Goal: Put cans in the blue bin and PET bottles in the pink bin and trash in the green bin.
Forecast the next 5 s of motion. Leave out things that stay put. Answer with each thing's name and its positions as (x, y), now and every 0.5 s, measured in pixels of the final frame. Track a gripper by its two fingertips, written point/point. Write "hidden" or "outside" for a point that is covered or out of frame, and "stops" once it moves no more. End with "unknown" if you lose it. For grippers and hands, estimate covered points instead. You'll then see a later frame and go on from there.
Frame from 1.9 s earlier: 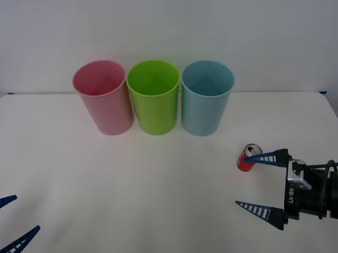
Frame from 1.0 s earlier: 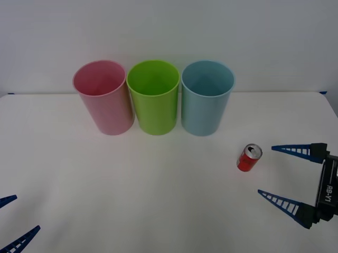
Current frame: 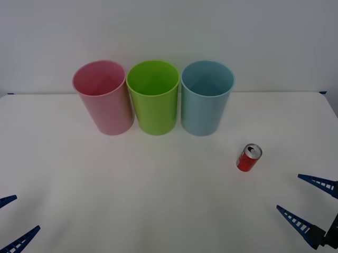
robot's right gripper: (280, 207)/(300, 178) (275, 200)/(296, 179) (263, 189)/(286, 170) (255, 182)/(280, 165) (246, 173)/(271, 158) (239, 167)/(264, 153) (234, 161)/(260, 149) (231, 160)/(257, 149) (233, 156)/(251, 148) (241, 151)/(243, 150) (236, 150)/(239, 149)

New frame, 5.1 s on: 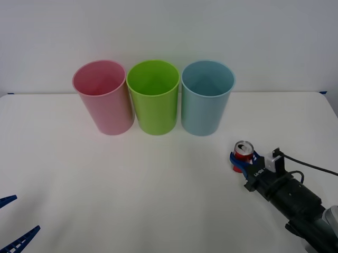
red soda can: (242, 157) (247, 164) (259, 145) (255, 109) (244, 69) (234, 54) (223, 54) (217, 55) hidden hidden hidden
robot's right gripper: (234, 150)/(237, 149) (235, 158)/(237, 156) (245, 142)/(248, 139) (254, 89)/(258, 86) (238, 51)/(241, 49) (222, 41)/(225, 40) (210, 44)/(212, 43) (207, 49)/(209, 48) (198, 52)/(216, 44) (193, 54)/(222, 42) (206, 56)/(232, 40)

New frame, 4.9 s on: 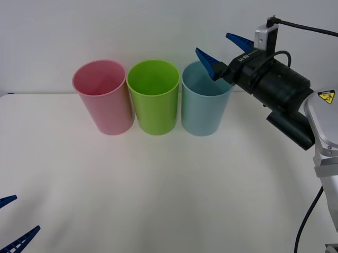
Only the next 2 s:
robot's right gripper: (199, 49)/(226, 36) (222, 93)/(245, 70) (238, 149)/(258, 120) (249, 187)/(267, 157) (256, 203)/(274, 171)

